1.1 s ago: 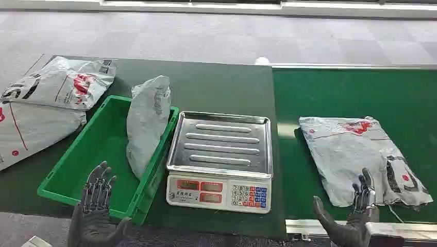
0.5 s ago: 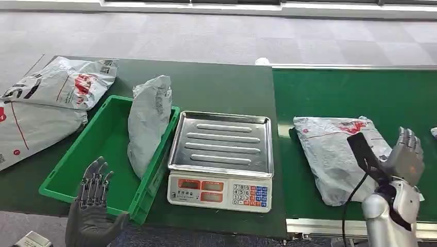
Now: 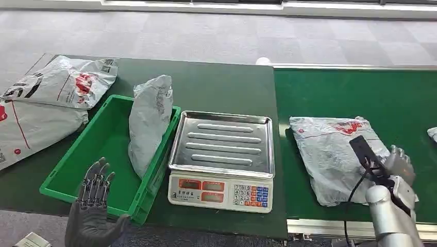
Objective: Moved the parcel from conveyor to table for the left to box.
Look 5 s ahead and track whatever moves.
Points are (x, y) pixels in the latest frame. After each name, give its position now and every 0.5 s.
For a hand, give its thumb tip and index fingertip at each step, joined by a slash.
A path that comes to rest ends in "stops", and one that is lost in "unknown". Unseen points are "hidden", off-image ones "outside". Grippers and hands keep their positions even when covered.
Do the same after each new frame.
large grey mailer with red and black print: (346, 161) (342, 158) (339, 142) (292, 95) (223, 110) (206, 128) (191, 143) (191, 143) (194, 143) (200, 142) (194, 130)
small grey mailer with red print: (433, 136) (431, 139) (429, 141) (427, 145) (425, 149) (424, 152) (422, 155) (419, 159) (417, 161) (414, 163) (411, 164)
left robot hand: (127, 216)/(113, 173) (128, 218)/(114, 175) (128, 220)/(113, 176) (121, 216)/(103, 173) (119, 213)/(96, 170) (119, 208)/(90, 166) (124, 194)/(85, 151) (158, 160)/(120, 111) (198, 153)/(176, 111) (229, 156)/(220, 127) (209, 143)/(197, 128)
right robot hand: (372, 167)/(394, 146) (354, 179)/(376, 171) (359, 164)/(376, 151) (320, 128)/(340, 115) (267, 126)/(280, 102) (250, 134)/(262, 99) (260, 143)/(286, 97) (337, 158)/(397, 124) (342, 162)/(396, 139) (319, 157)/(365, 136) (314, 160)/(357, 139)

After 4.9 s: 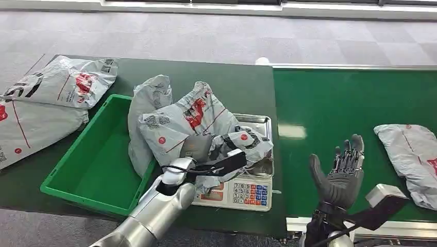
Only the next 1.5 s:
large grey mailer with red and black print: (203, 139) (160, 92) (57, 92) (66, 164)
small grey mailer with red print: (412, 164) (409, 164) (405, 165) (401, 166)
left robot hand: (222, 156)/(213, 137) (159, 94)/(134, 89) (35, 108)/(11, 104) (60, 156)/(41, 150)
right robot hand: (313, 156)/(357, 135) (314, 175)/(358, 156) (320, 182)/(365, 166) (318, 184)/(360, 163)

